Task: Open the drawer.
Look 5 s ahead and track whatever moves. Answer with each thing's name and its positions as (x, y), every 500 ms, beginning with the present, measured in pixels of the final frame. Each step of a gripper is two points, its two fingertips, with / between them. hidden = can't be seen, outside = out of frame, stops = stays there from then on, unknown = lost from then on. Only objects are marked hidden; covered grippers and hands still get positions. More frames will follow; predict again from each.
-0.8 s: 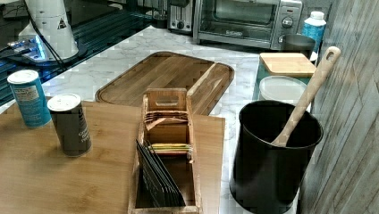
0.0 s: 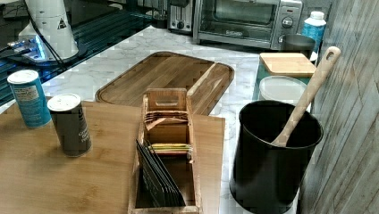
black robot gripper: outside outside (175, 21)/(189, 13) (163, 35)/(179, 27) (152, 50)/(170, 40) (145, 82)/(162, 68) (140, 104)/(156, 87) (137, 111)/(152, 94) (133, 114)/(151, 96) (129, 117)/(149, 98) (125, 120)/(147, 100)

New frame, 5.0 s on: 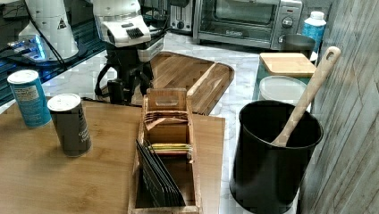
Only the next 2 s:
wooden drawer: (120, 150) (124, 141) (131, 125) (138, 108) (143, 98)
black robot gripper: (125, 120)/(147, 100) (129, 114)/(151, 96) (137, 102)/(158, 85) (144, 89)/(165, 75) (149, 81)/(169, 69)

